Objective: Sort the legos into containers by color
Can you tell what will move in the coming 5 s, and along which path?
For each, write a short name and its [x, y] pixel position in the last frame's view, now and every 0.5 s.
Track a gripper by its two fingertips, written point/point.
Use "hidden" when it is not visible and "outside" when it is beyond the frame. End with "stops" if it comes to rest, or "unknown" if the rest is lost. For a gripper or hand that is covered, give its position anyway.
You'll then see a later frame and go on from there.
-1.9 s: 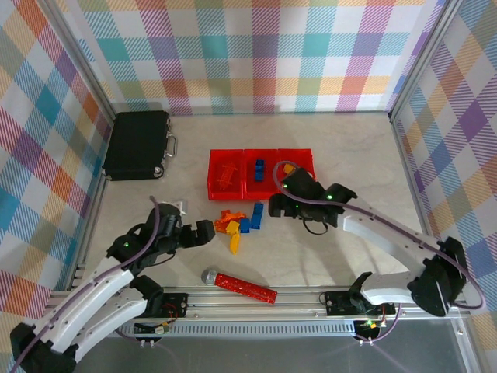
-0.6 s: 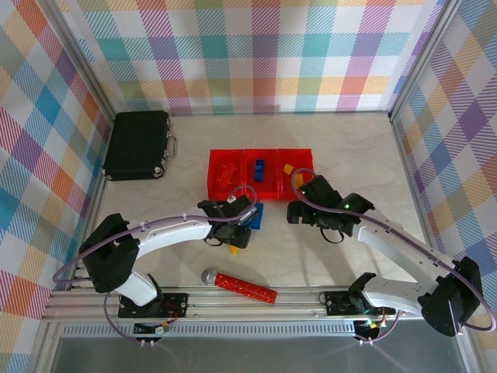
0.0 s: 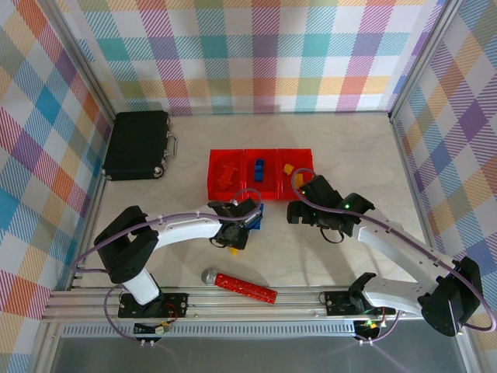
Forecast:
long yellow lego brick: [235, 243] [236, 244] [237, 244] hidden hidden hidden [287, 180] [287, 180] [287, 180] hidden hidden
robot's left gripper: [229, 238]/[240, 242] [230, 240]/[240, 243] [242, 238]/[247, 239] [281, 189]/[287, 190] [299, 177]/[305, 178] [294, 165]/[300, 166] [289, 156]/[308, 161] [259, 141]/[289, 149] [200, 198]/[230, 201] [176, 207]/[205, 204] [169, 211]/[198, 206]
robot's right gripper: [295, 213]/[324, 215] [297, 214]/[326, 216] [301, 211]/[330, 214] [314, 207]/[344, 212] [320, 212]/[350, 216] [324, 214]/[356, 217] [321, 215]/[351, 218] [301, 215]/[329, 217] [270, 209]/[296, 213] [250, 209]/[274, 212] [247, 212]/[269, 214]

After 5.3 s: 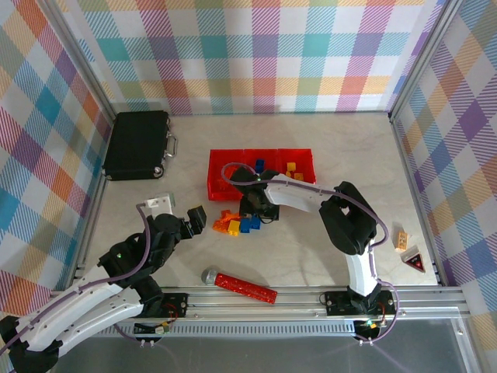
blue lego brick: [256, 222] [257, 223] [265, 225] [264, 197] [263, 170] [262, 168] [262, 174] [263, 181] [267, 185] hidden [267, 185]
robot's right gripper: [249, 213]/[270, 215] [254, 217]/[271, 218] [261, 221]/[271, 221] [260, 210]/[269, 210] [259, 156]/[267, 156] [259, 162]/[267, 162] [257, 167]/[265, 166] [254, 171]/[267, 169] [252, 175]/[268, 173] [248, 219]/[264, 210] [244, 236]/[257, 222]

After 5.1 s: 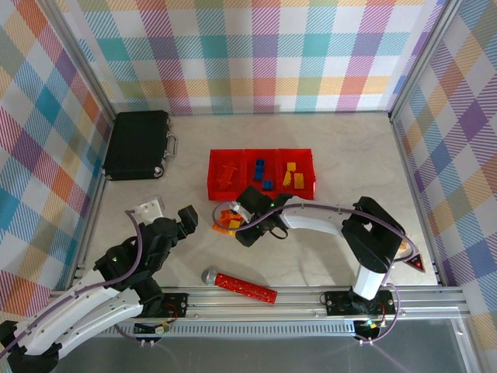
robot's left gripper: [160, 217]/[188, 207] [155, 218]/[183, 208] [154, 220]/[182, 210] [153, 220]/[180, 211] [162, 221]/[190, 215] [183, 220]/[210, 223] [200, 221]/[225, 229] [202, 220]/[226, 228] [209, 221]/[232, 229] stops
robot's right gripper: [243, 237]/[256, 222] [242, 235]/[254, 220] [244, 231]/[251, 223] [245, 217]/[252, 209] [247, 171]/[255, 165] [254, 172]/[263, 167] [253, 175]/[265, 168] [256, 180]/[272, 174] [257, 208]/[279, 205] [255, 215]/[277, 211] [253, 210]/[270, 206]

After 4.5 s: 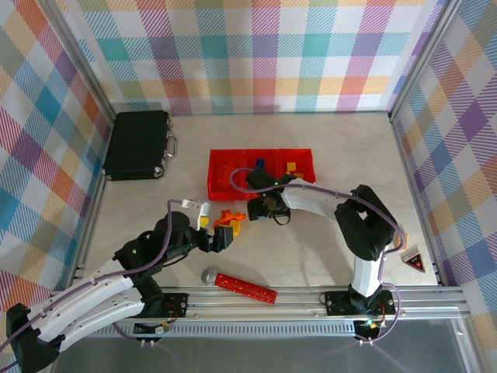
blue lego brick: [261, 210] [261, 210] [261, 210] [261, 210] hidden hidden [259, 180] stops
robot's left gripper: [208, 220]/[232, 227] [207, 221]/[230, 228] [207, 220]/[230, 228] [207, 220]/[231, 228] [208, 217]/[232, 225] [202, 219]/[226, 226] [200, 221]/[224, 228] [204, 222]/[229, 230] [223, 212]/[240, 234] [212, 212]/[221, 231] [222, 207]/[230, 222]
robot's right gripper: [255, 215]/[277, 211] [253, 210]/[270, 206] [257, 211]/[267, 208] [263, 211]/[271, 209] [258, 191]/[266, 189] [252, 168]/[260, 167] [253, 174]/[269, 172] [267, 189]/[286, 186] [286, 199]/[306, 197] [292, 208]/[313, 205] [294, 209]/[315, 205]

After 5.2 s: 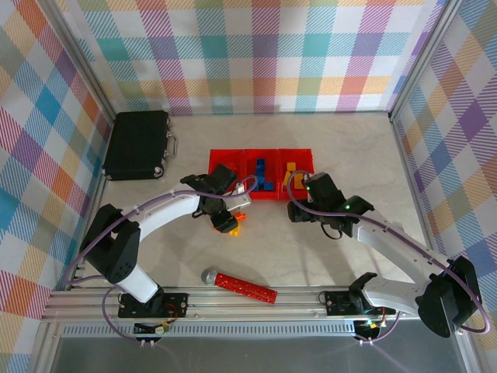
orange arch lego piece: [233, 217] [233, 217] [233, 217] [233, 216] [235, 214] [230, 190] [225, 167] [224, 161] [221, 167] stops
robot's left gripper: [223, 210]/[230, 224] [223, 210]/[230, 223] [222, 211]/[229, 223] [225, 215]/[228, 219] [227, 213]/[229, 215] [222, 180]/[224, 181] [217, 165]/[219, 166] [216, 160]/[227, 163] [200, 161]/[218, 164] [160, 180]/[191, 179] [157, 208]/[186, 205]
robot's right gripper: [293, 209]/[315, 206] [294, 209]/[315, 206] [296, 208]/[318, 205] [297, 207]/[320, 204] [297, 208]/[320, 204] [299, 206]/[322, 203] [303, 209]/[326, 206] [306, 211]/[329, 209] [304, 215]/[328, 213] [283, 225]/[308, 231] [250, 216]/[277, 223]

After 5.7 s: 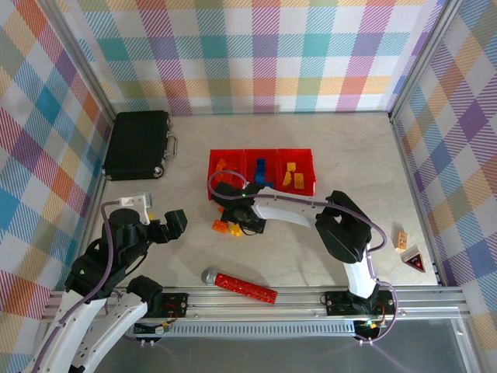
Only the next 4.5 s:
blue lego brick: [269, 186] [269, 186] [269, 186] [269, 186] hidden [268, 185] [267, 182] [262, 177] stops
blue lego brick: hidden hidden hidden [253, 186] hidden [252, 186] [252, 184] [247, 177] stops
blue lego brick: [259, 180] [259, 180] [259, 180] [259, 180] hidden [259, 179] [257, 177] [253, 170] stops
square yellow lego brick: [237, 228] [240, 229] [243, 230] [246, 232] hidden [294, 177] [293, 173] stops
robot's left gripper: [153, 215]/[181, 211] [151, 215]/[180, 211] [152, 215]/[181, 211] [152, 215]/[181, 211] [153, 216]/[181, 211] [156, 217]/[185, 212] [157, 219]/[186, 213] [161, 225]/[189, 217] [171, 230]/[199, 224] [186, 230]/[213, 229]
robot's right gripper: [232, 218]/[255, 224] [230, 223]/[251, 228] [235, 225]/[250, 229] [242, 225]/[250, 227] [255, 204]/[264, 205] [288, 173]/[296, 173] [288, 162]/[296, 162] [281, 162]/[298, 162] [281, 154]/[301, 154] [288, 163]/[308, 164]

